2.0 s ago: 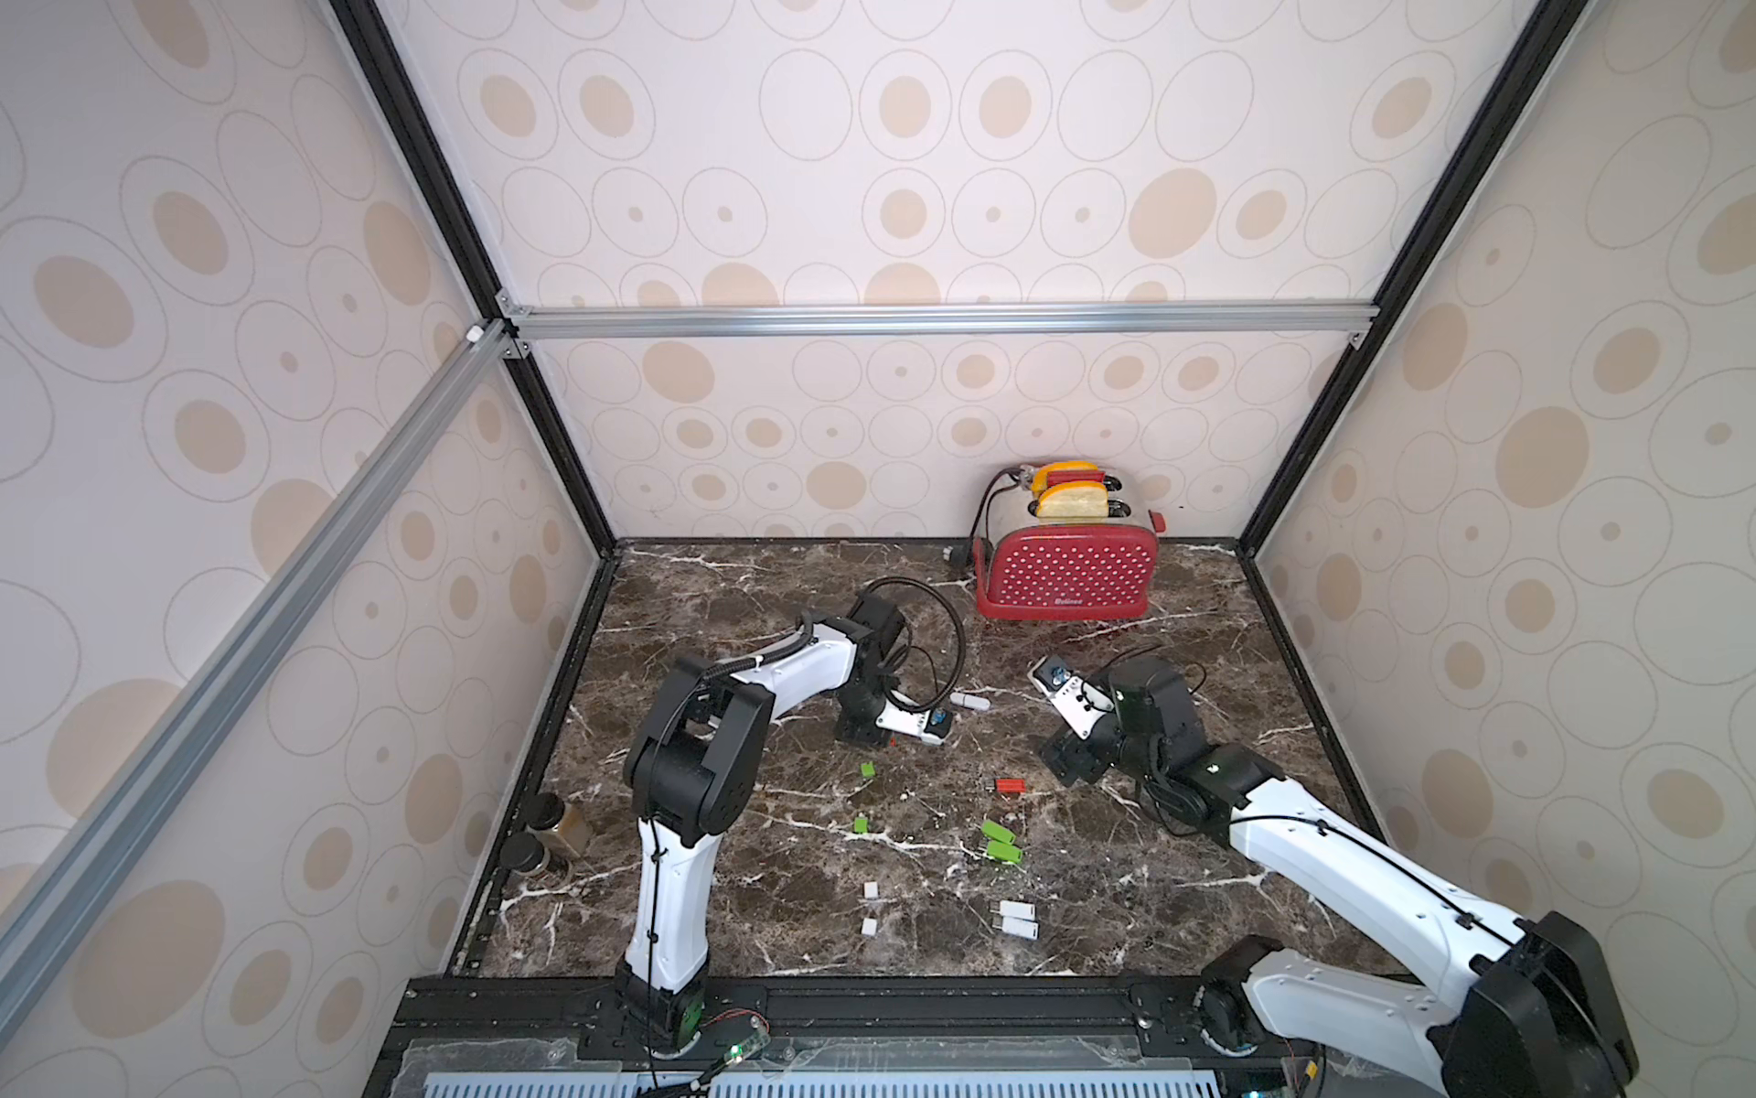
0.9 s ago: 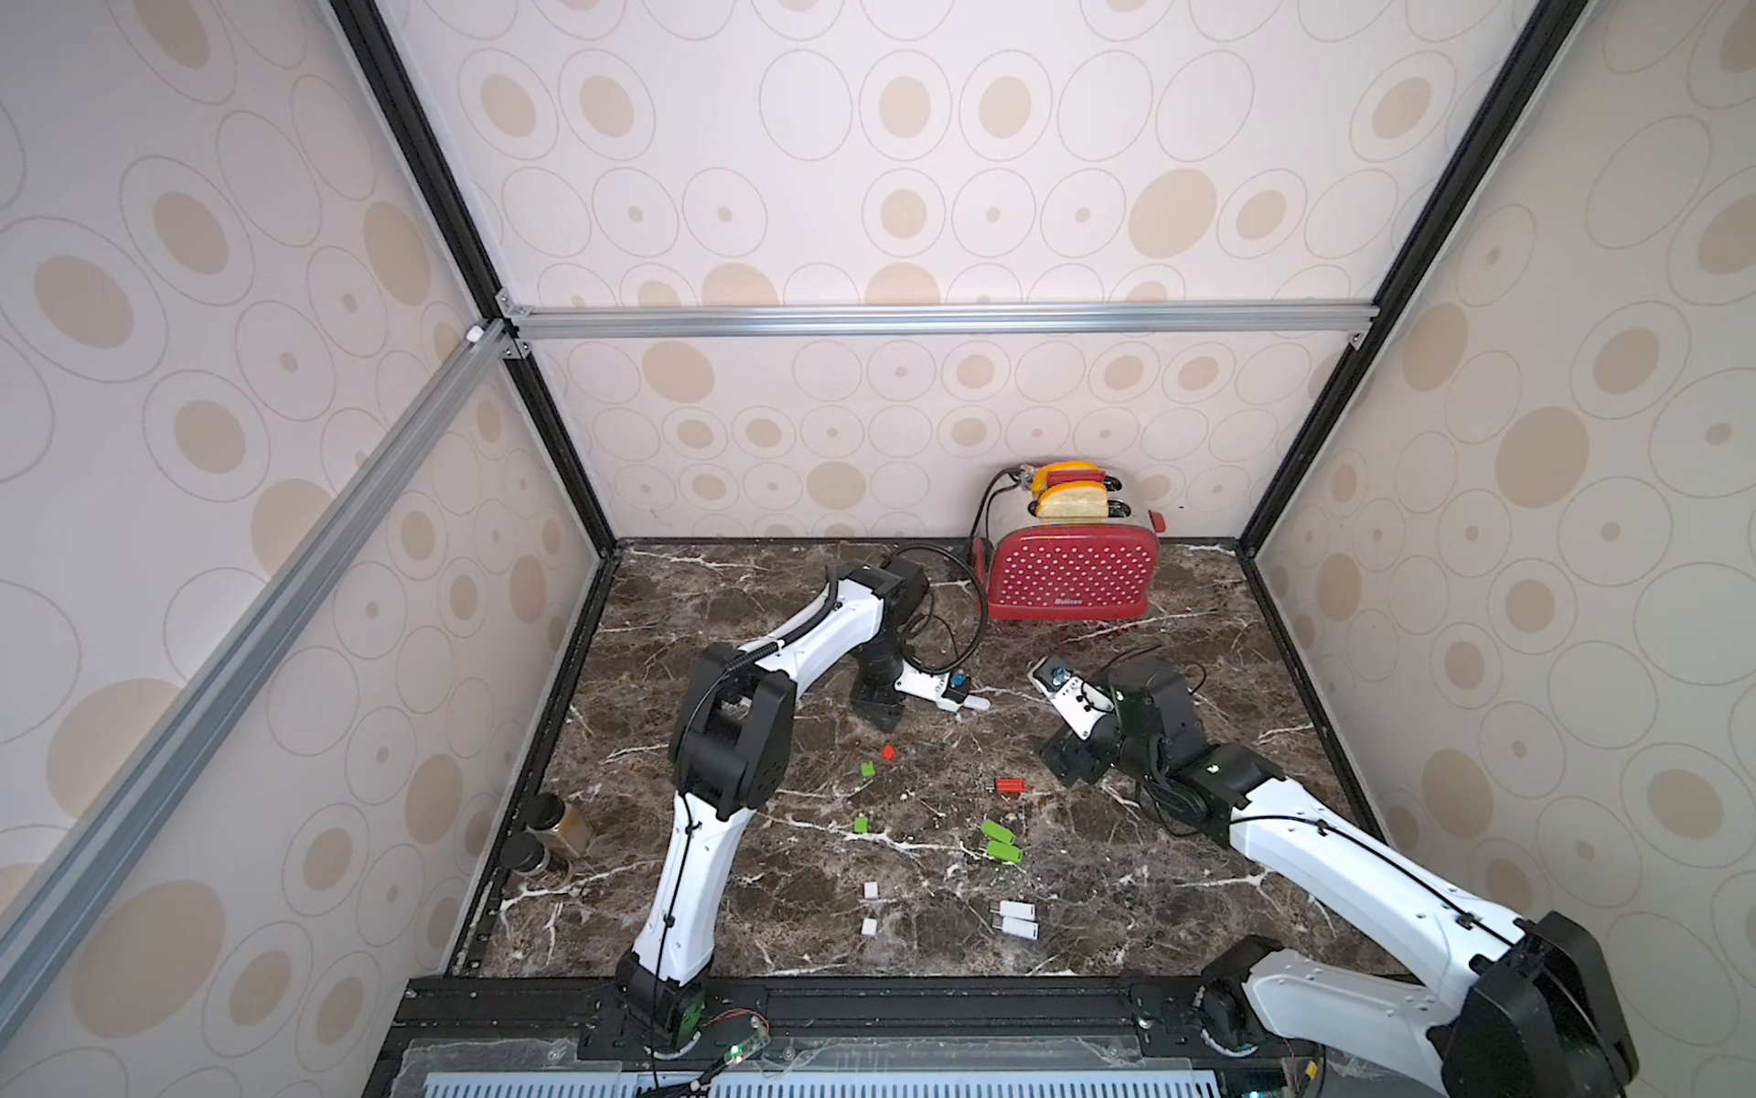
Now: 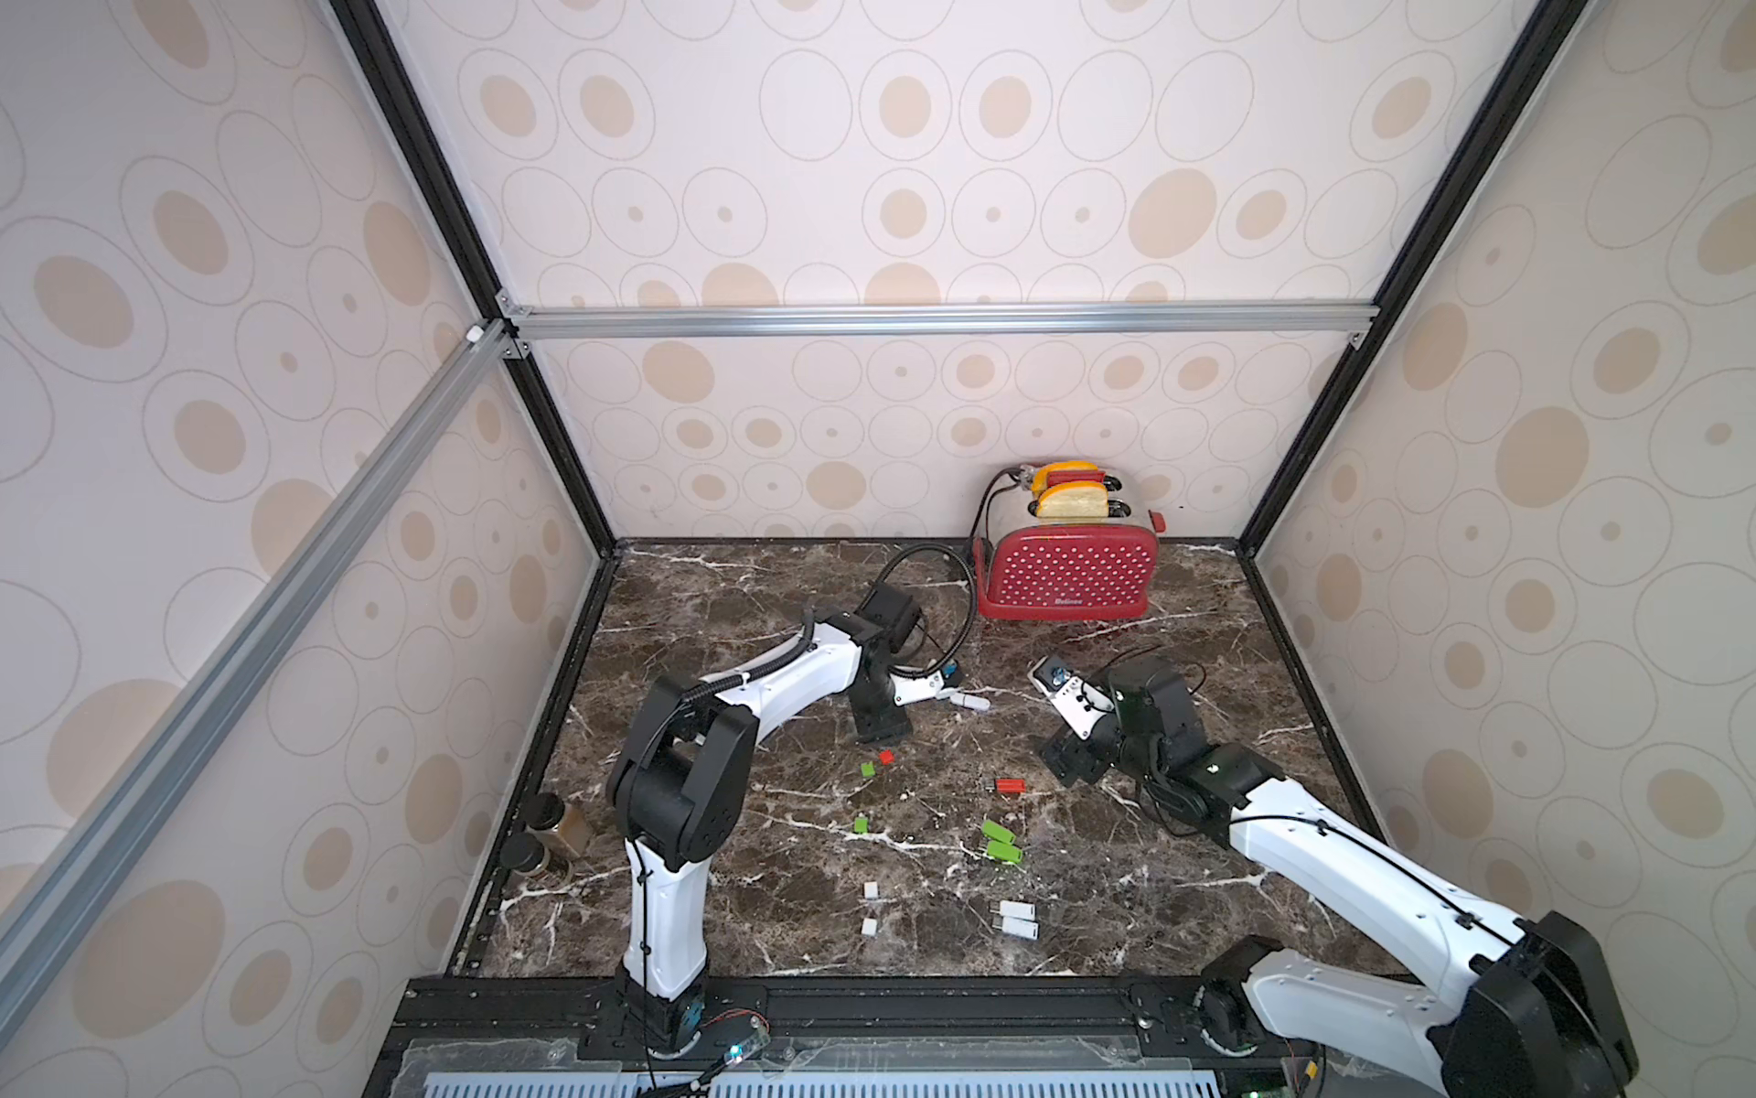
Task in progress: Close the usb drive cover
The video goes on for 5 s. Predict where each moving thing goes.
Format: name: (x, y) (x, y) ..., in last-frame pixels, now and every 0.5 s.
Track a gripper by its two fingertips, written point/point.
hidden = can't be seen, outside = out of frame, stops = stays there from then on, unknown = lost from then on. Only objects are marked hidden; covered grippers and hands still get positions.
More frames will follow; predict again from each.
left gripper: (886, 744)/(905, 733) (897, 755)/(919, 741) (895, 763)/(916, 747) (874, 743)/(896, 727) (854, 723)/(876, 707) (841, 718)/(862, 703) (837, 736)/(855, 723) (834, 747)/(851, 738) (842, 755)/(859, 744) stops

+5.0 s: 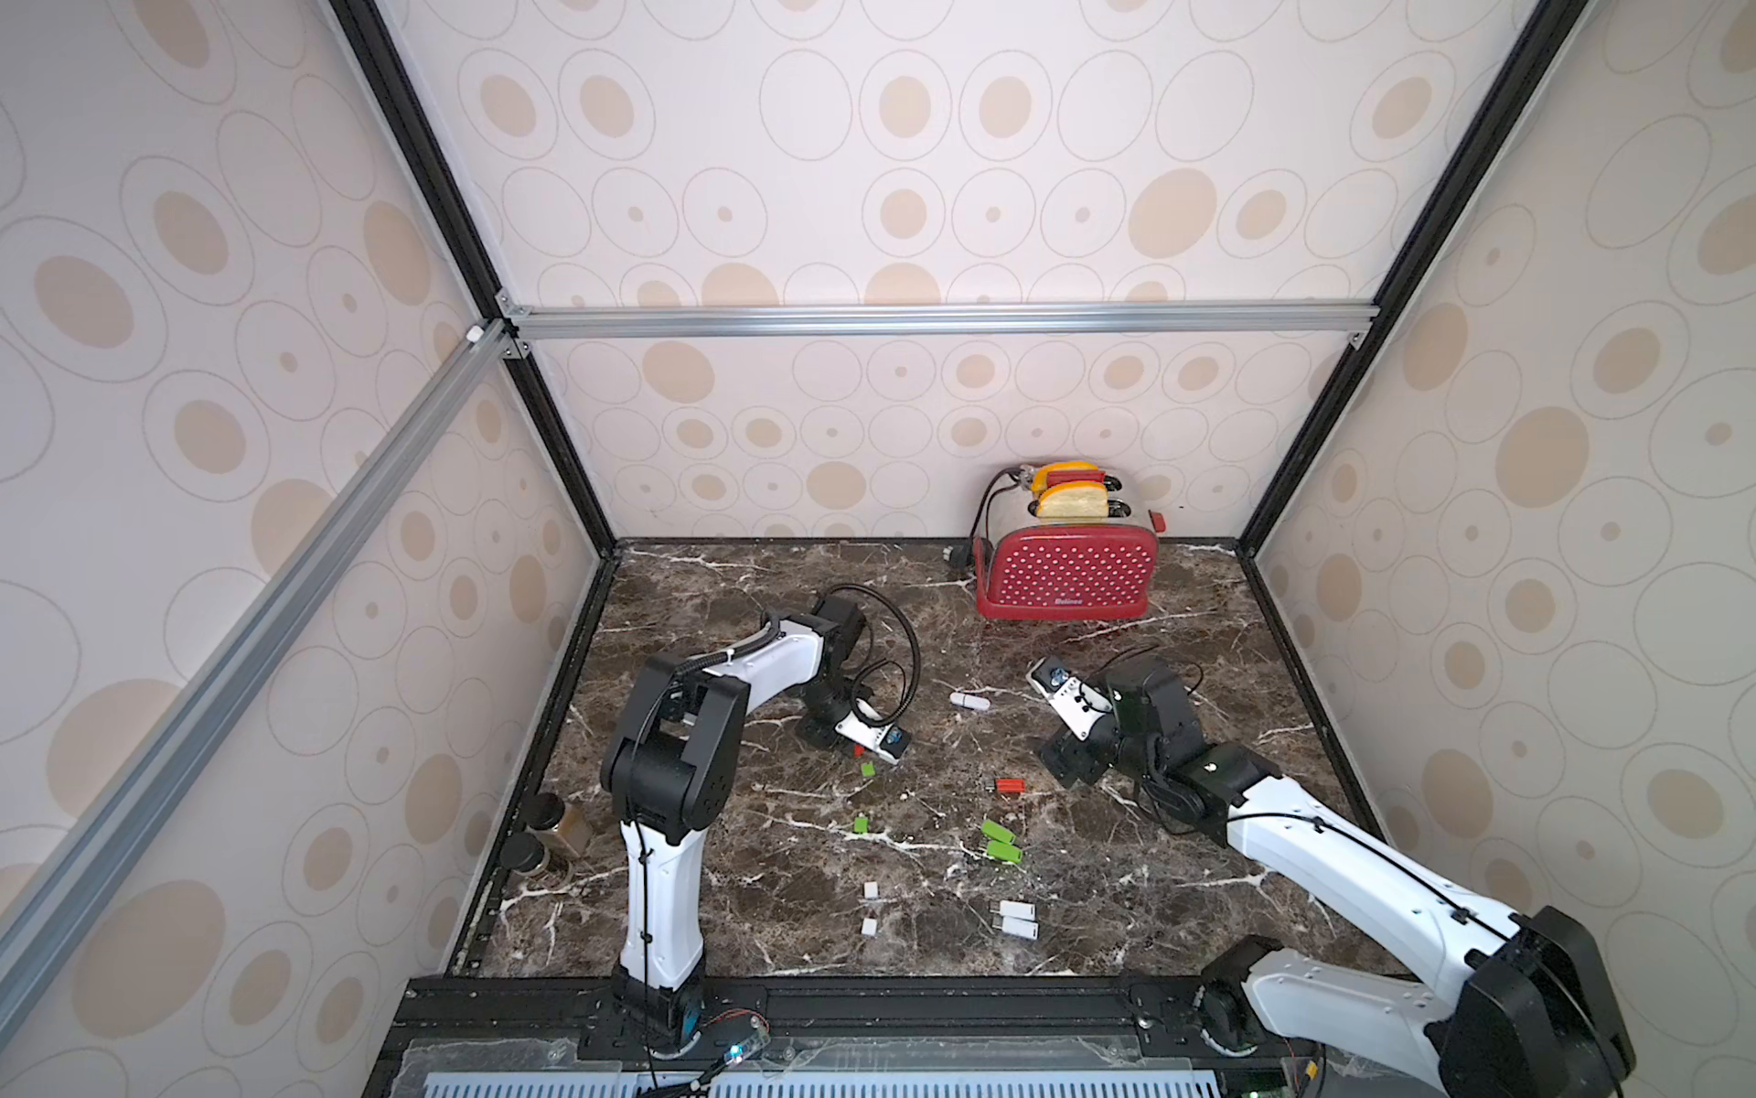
red USB cap: (861, 752) (864, 752) (876, 726) (894, 693) (905, 689) hidden hidden hidden hidden hidden (934, 671)
left gripper: (853, 758)/(864, 747) (856, 758)/(867, 747) (867, 734)/(878, 723) (884, 704)/(894, 693) (896, 696)/(907, 685) (904, 689)/(915, 678) (909, 689)/(920, 678) (911, 689)/(922, 678) (912, 689)/(924, 678) (907, 690)/(921, 677) (894, 681)/(906, 669)
right gripper: (1059, 782)/(1040, 755) (1059, 782)/(1040, 755) (1008, 753)/(999, 729) (941, 710)/(943, 692) (937, 696)/(939, 679) (929, 688)/(931, 673) (921, 686)/(924, 673) (919, 686)/(922, 673) (920, 684)/(922, 675) (927, 682)/(930, 673) (934, 676)/(937, 665)

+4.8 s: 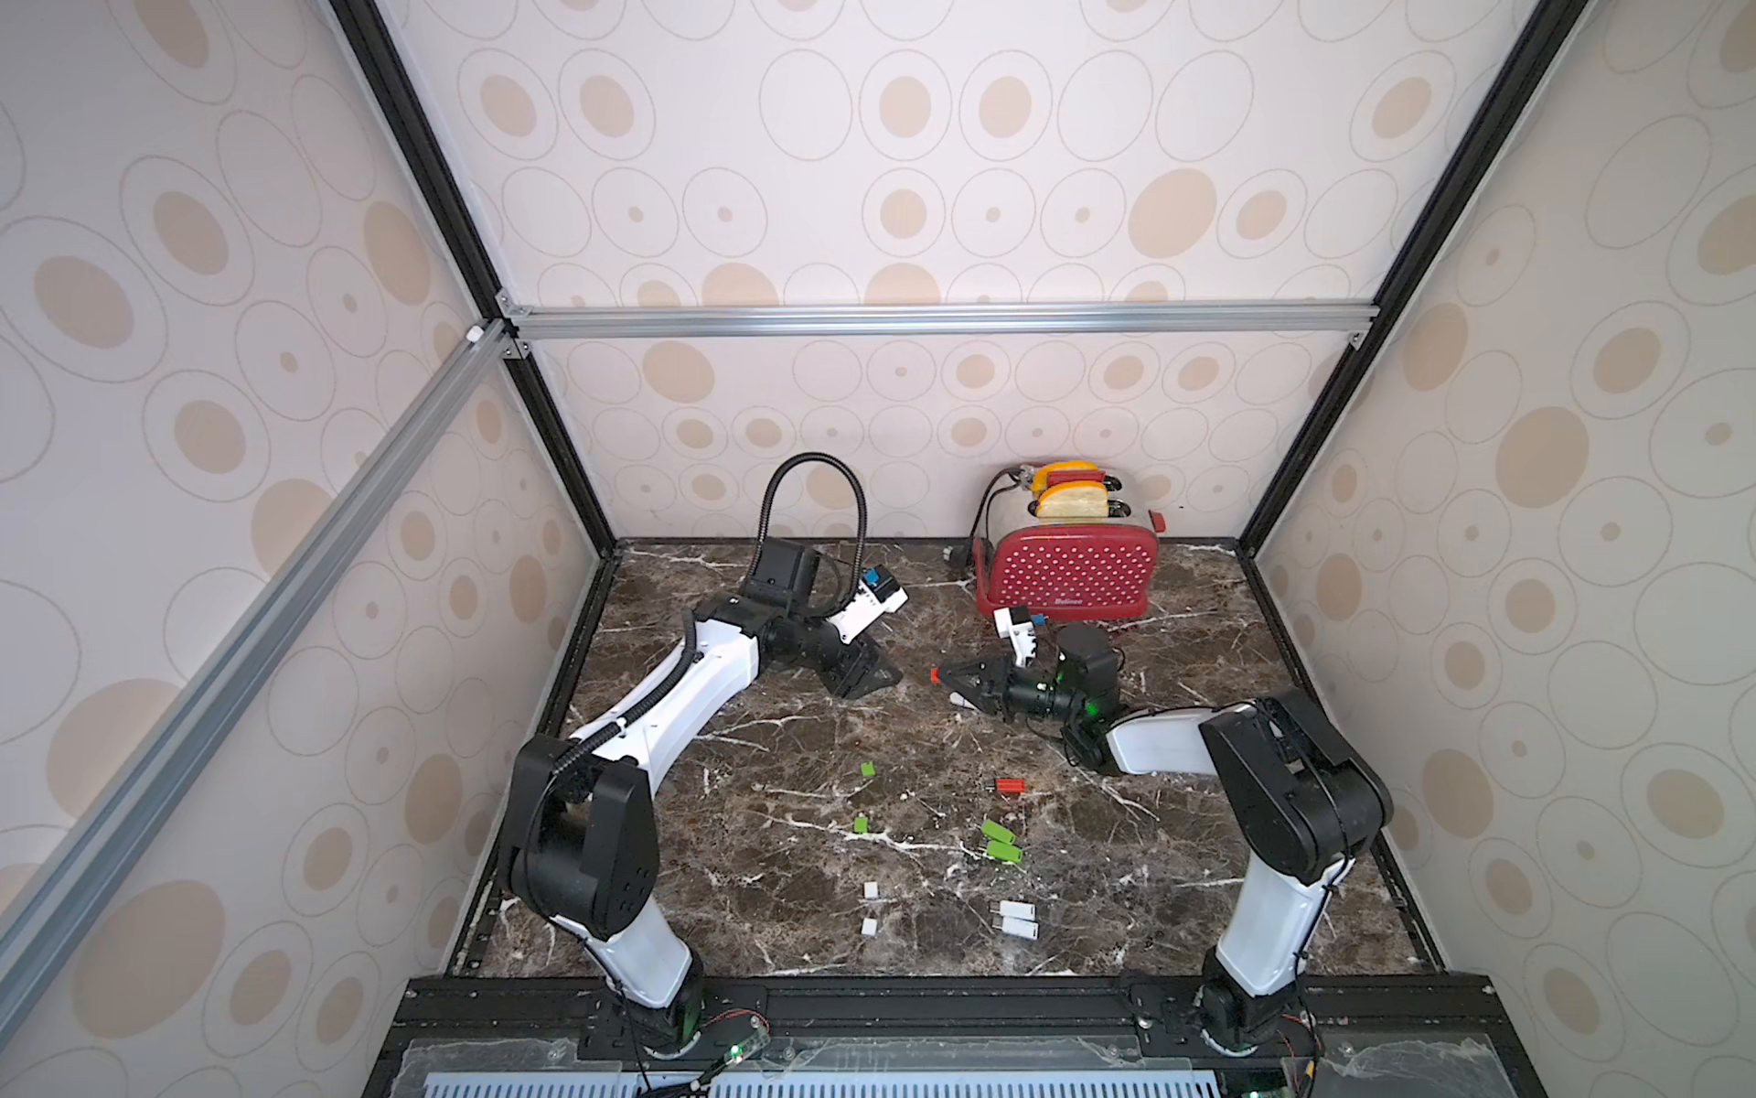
red USB cap: (936, 675) (933, 664) (929, 653) (923, 653) (919, 653) (919, 653) (925, 659) (919, 667) (884, 673) (886, 693) (886, 701)
left gripper: (889, 686)/(903, 675) (902, 673)/(912, 661) (913, 661)/(919, 648) (912, 660)/(917, 646) (911, 659)/(916, 645) (913, 659)/(916, 647) (920, 663)/(924, 654) (914, 670)/(919, 662) (878, 676)/(884, 667) (881, 698)/(886, 688) (880, 704)/(886, 696)
right gripper: (936, 681)/(938, 670) (931, 669)/(934, 658) (927, 659)/(930, 648) (922, 659)/(925, 648) (919, 659)/(922, 648) (919, 659)/(922, 648) (921, 661)/(922, 648) (951, 686)/(955, 667) (1019, 745)/(1008, 726) (1028, 793)/(1012, 774) (1011, 803)/(1006, 780)

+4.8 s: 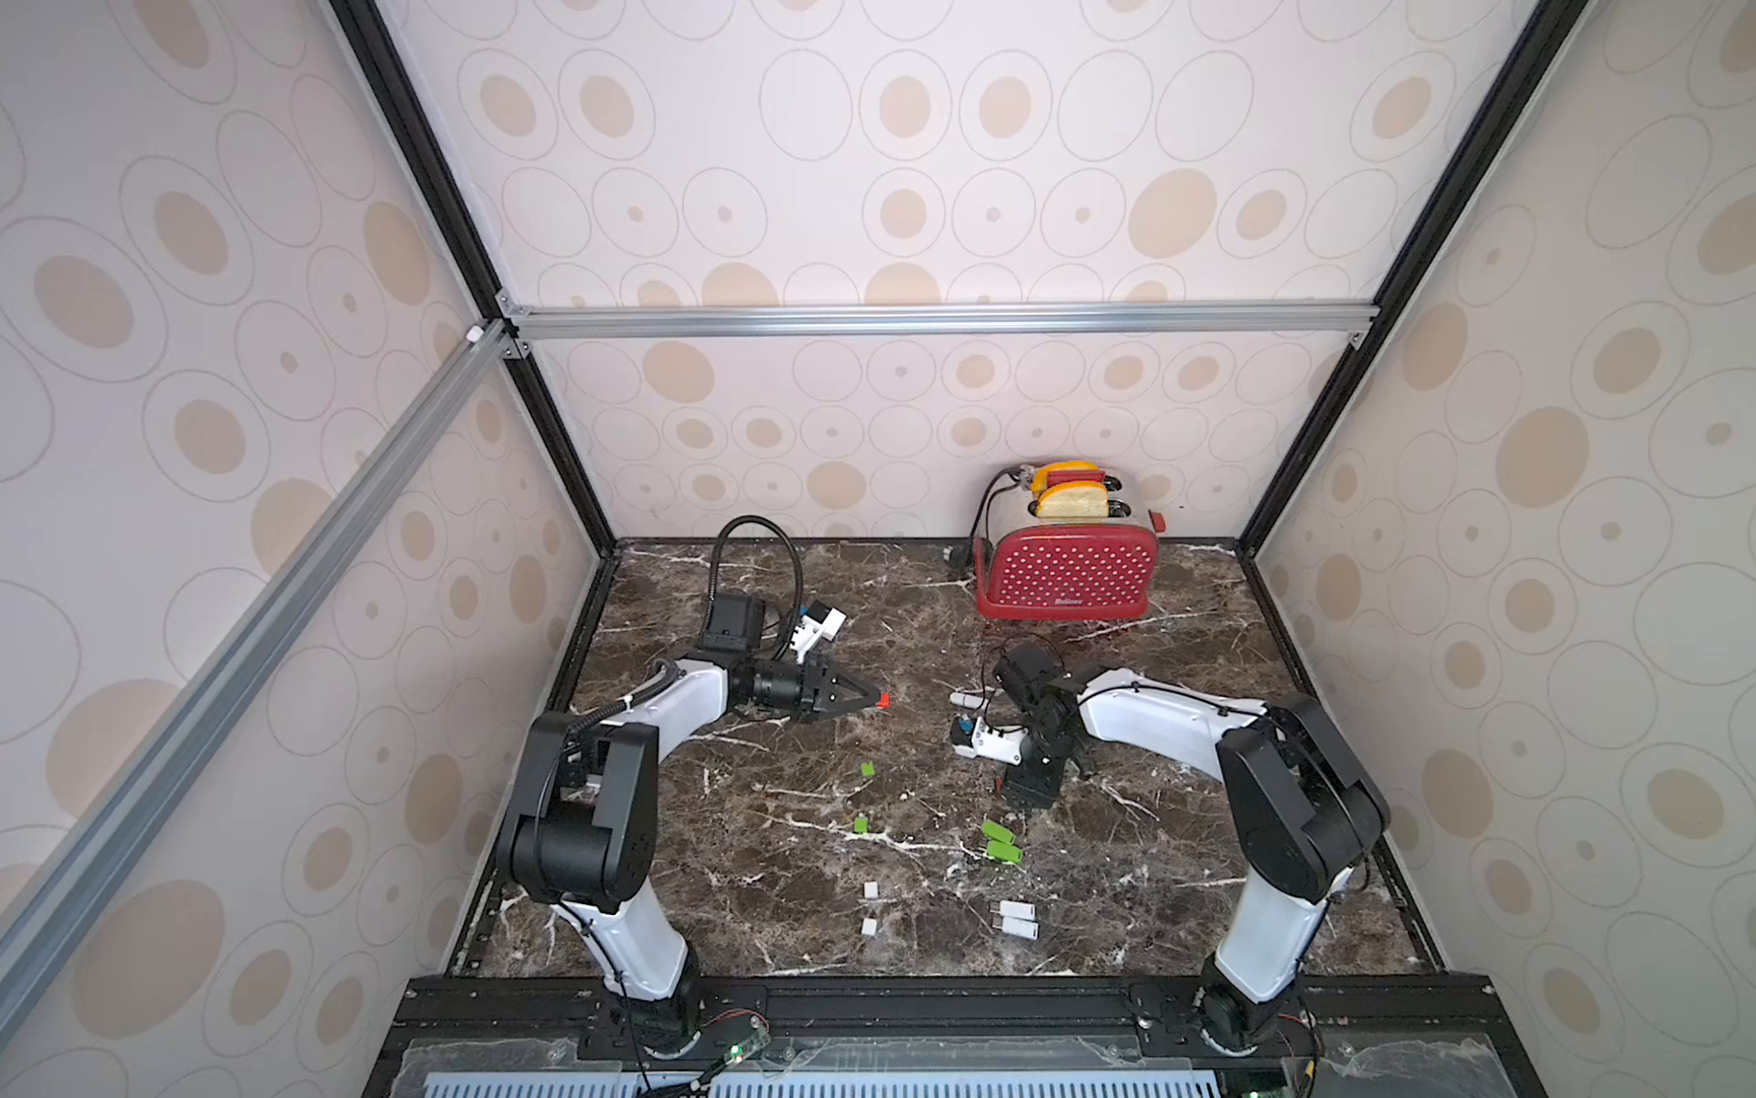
red USB cap: (886, 700) (885, 703) (883, 705) (900, 719) (916, 729) stops
left gripper: (881, 703)/(886, 694) (879, 707)/(885, 697) (878, 711)/(883, 700) (894, 723)/(900, 712) (911, 732)/(916, 722) stops
right gripper: (1013, 804)/(1007, 780) (1010, 800)/(1004, 780) (1007, 796)/(1001, 780) (998, 772)/(997, 758) (971, 747)/(972, 732) (949, 751)/(952, 735) stops

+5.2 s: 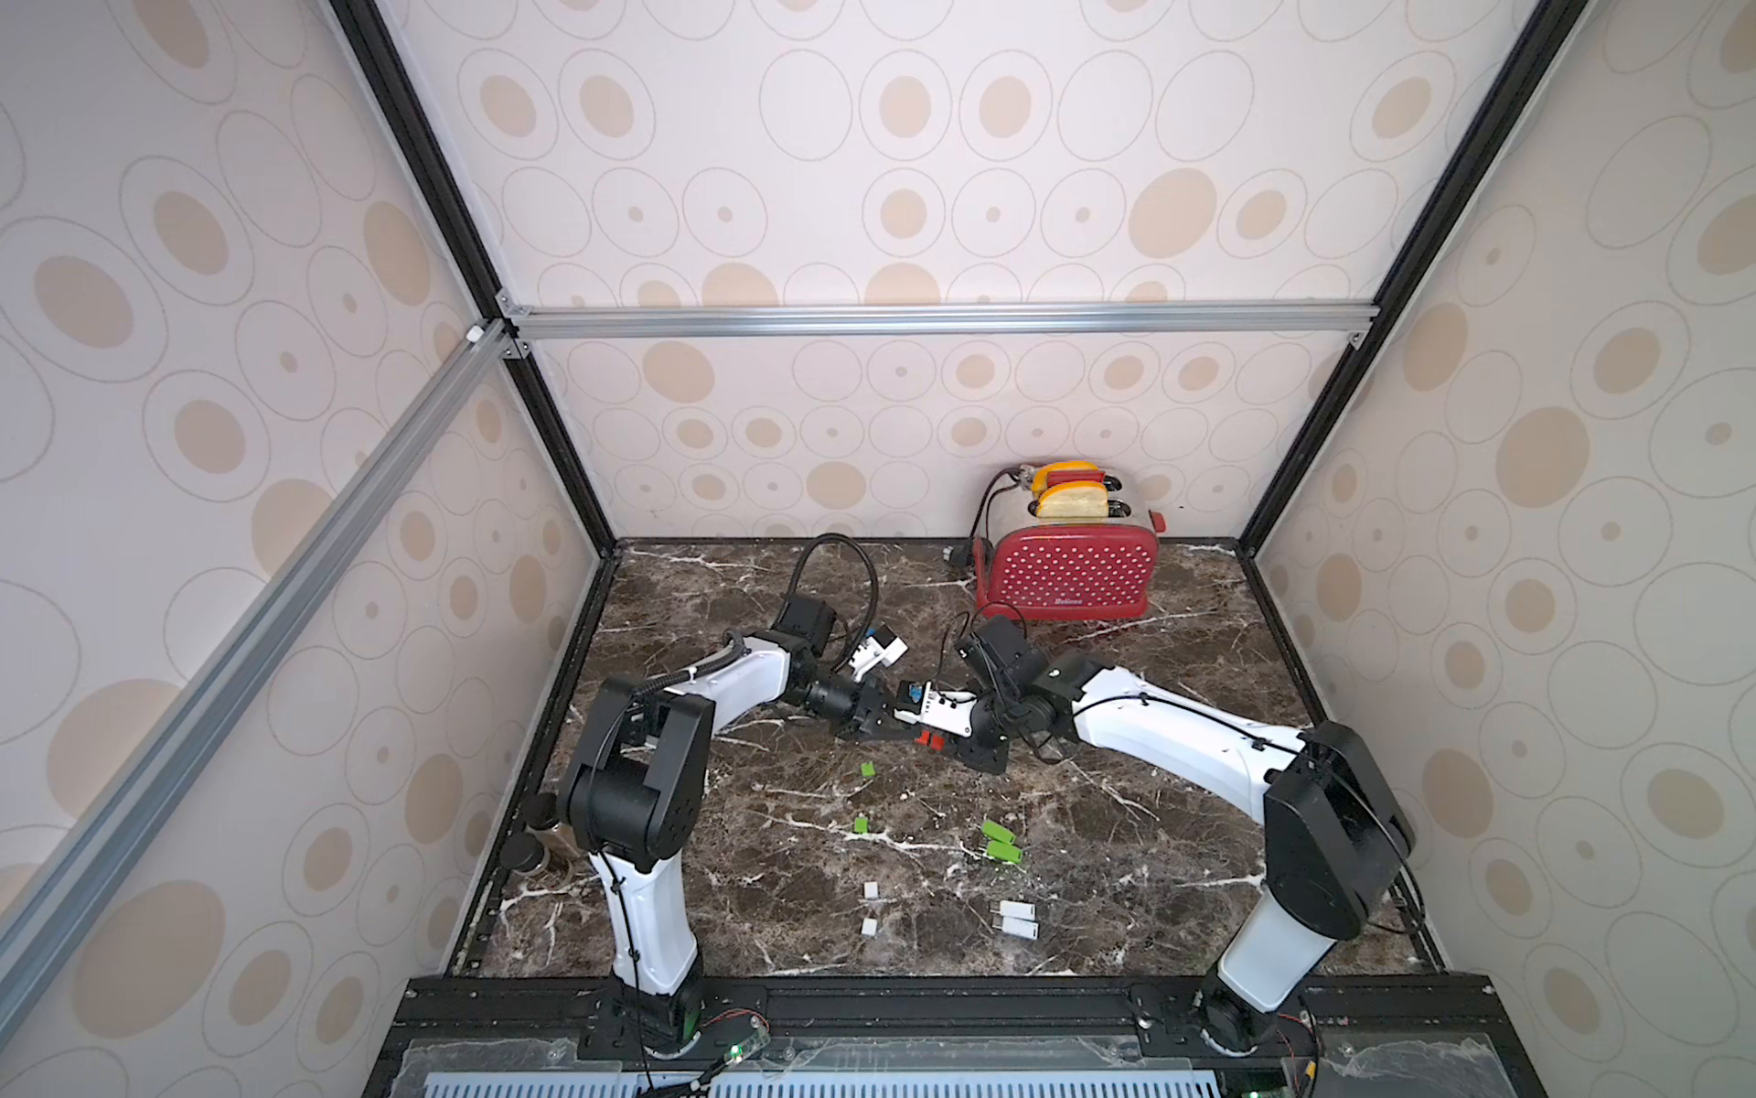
red USB drive: (941, 738) (941, 738) (944, 741) (951, 729) (958, 716) (963, 715) (966, 723) stops
left gripper: (922, 738)/(927, 730) (922, 738)/(927, 730) (925, 741)/(933, 730) (892, 729)/(900, 716) (858, 716)/(866, 703) (838, 723)/(848, 708) (826, 742)/(840, 726) (820, 755)/(837, 738) (834, 775)/(853, 759) (840, 790)/(860, 776) (847, 784)/(866, 771)
right gripper: (944, 749)/(947, 736) (944, 749)/(947, 736) (947, 749)/(949, 736) (955, 737)/(957, 723) (963, 724)/(965, 710) (967, 724)/(969, 710) (970, 731)/(970, 717) (971, 738)/(971, 719) (1003, 743)/(994, 724) (1059, 782)/(1040, 752) (1059, 782)/(1040, 752)

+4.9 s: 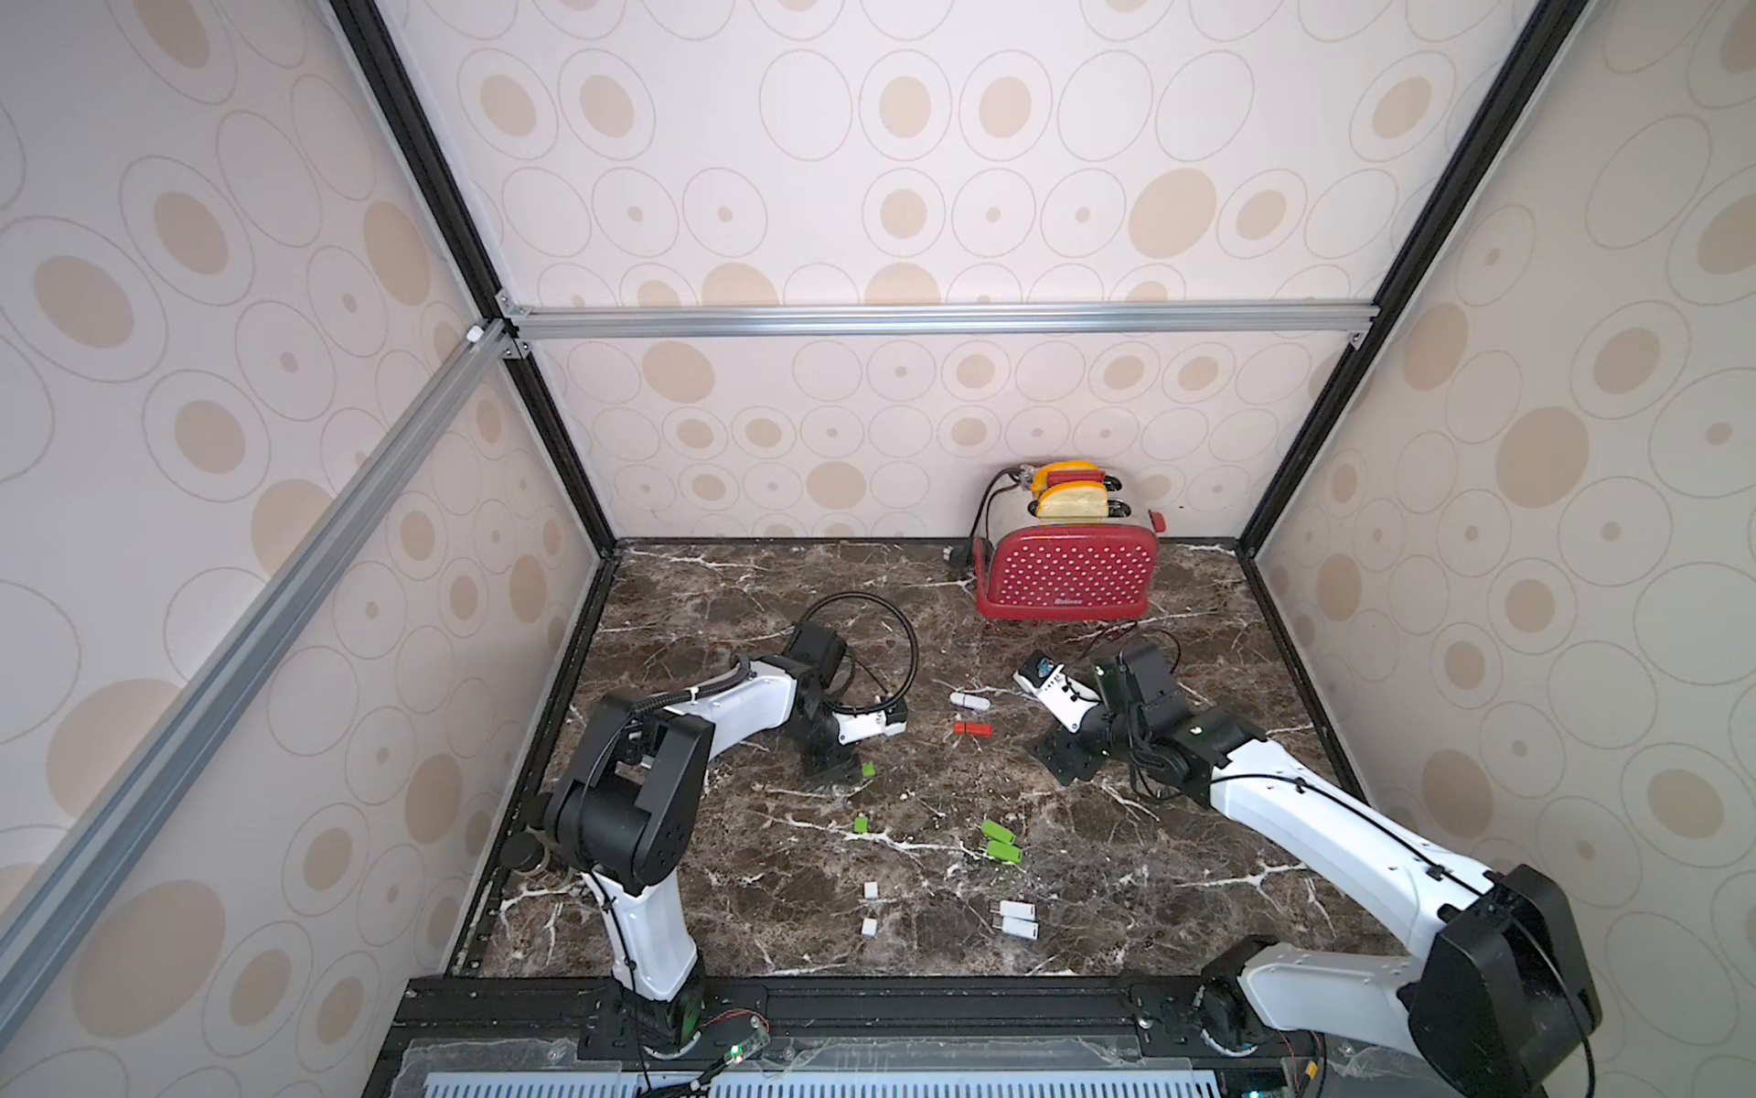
green USB cap: (867, 769) hidden hidden hidden hidden hidden hidden hidden (900, 697) hidden hidden
left gripper: (845, 785)/(864, 771) (853, 781)/(872, 769) (858, 778)/(875, 767) (860, 775)/(875, 766) (861, 774)/(875, 766) (864, 769)/(877, 760) (876, 741)/(888, 731) (888, 717)/(899, 706) stops
right gripper: (1059, 782)/(1040, 752) (1059, 780)/(1040, 752) (1059, 780)/(1040, 752) (1059, 780)/(1040, 752) (1050, 774)/(1033, 747) (1027, 759)/(1015, 735) (976, 726)/(971, 703) (929, 701)/(930, 679) (902, 702)/(905, 684) stops

